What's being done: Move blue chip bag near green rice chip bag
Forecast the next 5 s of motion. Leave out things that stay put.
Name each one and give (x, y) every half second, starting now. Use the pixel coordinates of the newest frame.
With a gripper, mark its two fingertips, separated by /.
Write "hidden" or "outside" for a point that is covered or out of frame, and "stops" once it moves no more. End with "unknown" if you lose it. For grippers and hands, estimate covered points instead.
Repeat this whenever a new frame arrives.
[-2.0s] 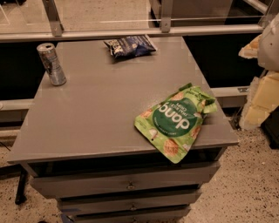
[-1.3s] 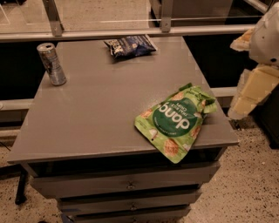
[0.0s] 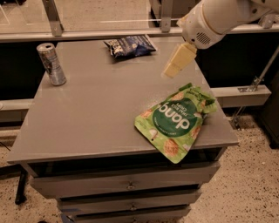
blue chip bag: (131, 46) (131, 46) (131, 46) (131, 46) (130, 47) (128, 47) (126, 48) (125, 51) (126, 53) (129, 57) (136, 63)
robot gripper: (163, 76)/(178, 23) (151, 81)/(172, 34) (135, 79)/(160, 42) (121, 72)/(145, 42) (112, 65)/(133, 44) (113, 60)/(129, 42) (114, 54)/(125, 40) (119, 49)/(123, 43) (121, 47)/(123, 44) (124, 49)/(126, 46) (130, 54)/(132, 50)

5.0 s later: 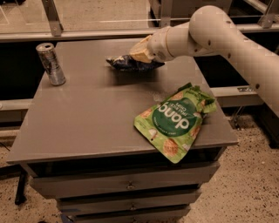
blue chip bag: (136, 63) (139, 73) (140, 77) (140, 77) (140, 77) (140, 77) (140, 77) (140, 77) (140, 76) (138, 75) (137, 74)
robot gripper: (130, 54)/(132, 50) (138, 64)/(140, 60) (141, 71)/(143, 68) (141, 76)/(143, 72) (140, 78)/(142, 74) (133, 91)/(145, 66) (128, 97)/(151, 54) (127, 94)/(148, 56) (127, 85)/(139, 63) (131, 79)/(137, 68) (132, 77)/(136, 69)

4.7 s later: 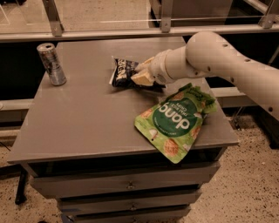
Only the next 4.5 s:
blue chip bag: (137, 75) (137, 74) (137, 74) (136, 74) (135, 78) (135, 84) (135, 92) (134, 98) (135, 97) (135, 96)
robot gripper: (131, 78)/(136, 69) (132, 76)/(136, 69) (132, 73)/(135, 66) (130, 70)/(134, 64) (129, 72)/(134, 65) (129, 78)/(134, 70) (127, 89)/(138, 68) (128, 99)/(147, 59) (143, 92)/(166, 46) (161, 79)/(184, 34)

